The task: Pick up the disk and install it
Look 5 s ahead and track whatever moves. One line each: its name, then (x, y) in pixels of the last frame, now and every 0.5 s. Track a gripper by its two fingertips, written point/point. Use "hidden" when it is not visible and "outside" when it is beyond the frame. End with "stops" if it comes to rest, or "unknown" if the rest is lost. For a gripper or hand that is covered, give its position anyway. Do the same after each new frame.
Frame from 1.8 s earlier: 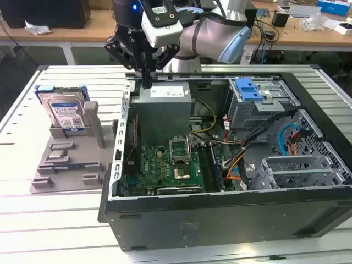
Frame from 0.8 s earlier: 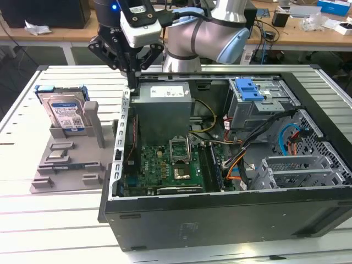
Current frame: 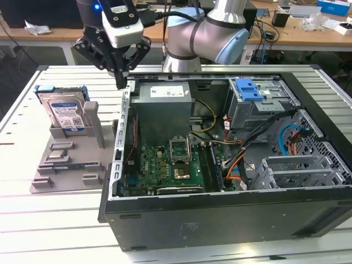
black robot gripper: (119, 89)/(124, 88) (109, 89)/(114, 88) (102, 89)/(106, 88) (96, 89)/(101, 88) (87, 89)/(92, 88) (81, 89)/(85, 88) (73, 89)/(78, 88) (64, 88)/(68, 87) (52, 86)/(57, 85) (44, 87)/(49, 85) (39, 88)/(44, 87)

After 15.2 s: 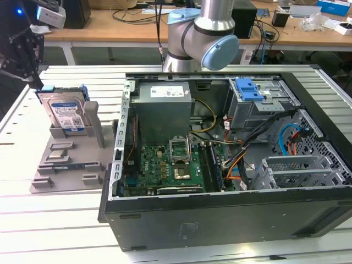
black robot gripper: (37, 90)/(41, 87) (37, 90)/(40, 87) (37, 90)/(40, 87) (36, 90)/(39, 87) (36, 90)/(39, 87) (36, 90)/(38, 87) (35, 90)/(38, 86) (33, 93)/(39, 83) (32, 94)/(40, 81) (35, 91)/(41, 79) (37, 89)/(43, 77)

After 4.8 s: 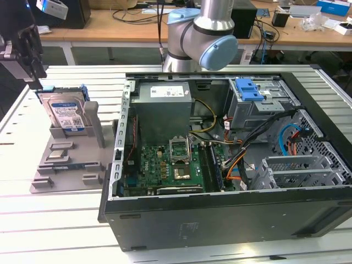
black robot gripper: (36, 89)/(42, 77) (38, 89)/(44, 77) (40, 88)/(45, 76) (42, 90)/(47, 77) (44, 94)/(49, 81) (47, 98)/(51, 85) (49, 102)/(53, 89) (52, 106)/(56, 93) (53, 107)/(56, 95) (54, 107)/(56, 98) (55, 108)/(57, 100)

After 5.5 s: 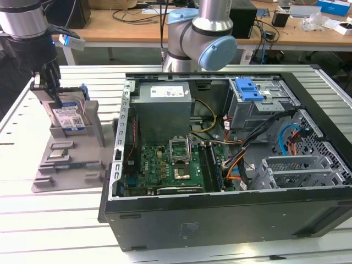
hard disk in blue caddy: (65, 109) (65, 109) (65, 109) (65, 109) (65, 109) (64, 109) (64, 109) (63, 109) (62, 108) (62, 105) (61, 103)
black robot gripper: (56, 108)/(57, 102) (56, 108)/(57, 102) (56, 108)/(57, 102) (55, 108)/(57, 102) (55, 108)/(57, 102) (54, 108)/(56, 102) (54, 108)/(55, 102) (53, 108)/(54, 102) (52, 107)/(53, 101) (51, 105)/(52, 99) (50, 102)/(51, 96)

